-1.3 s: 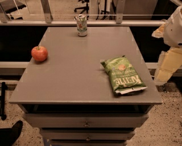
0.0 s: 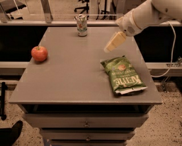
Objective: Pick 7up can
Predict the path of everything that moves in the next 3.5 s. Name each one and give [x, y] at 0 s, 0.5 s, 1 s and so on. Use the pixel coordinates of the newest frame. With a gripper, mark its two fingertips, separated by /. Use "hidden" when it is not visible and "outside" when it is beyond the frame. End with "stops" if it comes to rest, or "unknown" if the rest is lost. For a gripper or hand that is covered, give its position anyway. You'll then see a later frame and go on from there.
robot gripper: [106, 51]/[116, 22] [101, 46]/[112, 20] [94, 43]/[107, 19] [86, 40]/[101, 20] [79, 35]/[97, 19] [76, 32]/[93, 19] [77, 30]/[90, 21] [80, 28]/[88, 21]

